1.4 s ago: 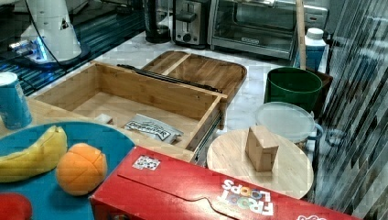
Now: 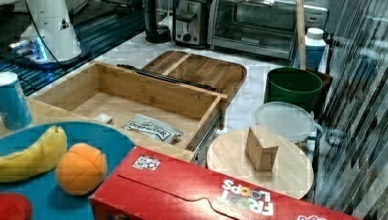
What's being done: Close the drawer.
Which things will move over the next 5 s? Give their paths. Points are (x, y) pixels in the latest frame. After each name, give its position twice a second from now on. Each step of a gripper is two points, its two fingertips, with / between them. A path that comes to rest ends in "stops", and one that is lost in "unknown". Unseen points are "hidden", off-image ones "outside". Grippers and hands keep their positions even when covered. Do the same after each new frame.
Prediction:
wooden drawer with black handle: (132, 115) (132, 115) (132, 115) (131, 116) (131, 117) (130, 117) (126, 121) (119, 127) (101, 144) (91, 154) (81, 163)
black robot gripper: outside outside (190, 35)/(193, 34) (196, 50)/(199, 49) (190, 63)/(193, 62) (183, 76)/(186, 74) (175, 85)/(178, 84) (164, 90)/(167, 88) (149, 102)/(152, 101) (139, 110)/(143, 109) (130, 118)/(134, 116)

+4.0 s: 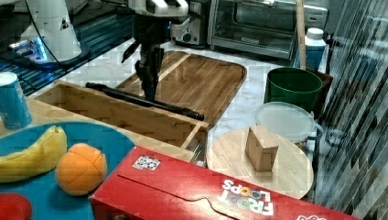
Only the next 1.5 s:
wooden drawer with black handle: (101, 144) (91, 154) (81, 163) (71, 173)
black robot gripper: (149, 102)/(152, 101) (139, 110)/(143, 109) (130, 118)/(134, 116) (121, 125)/(125, 124)

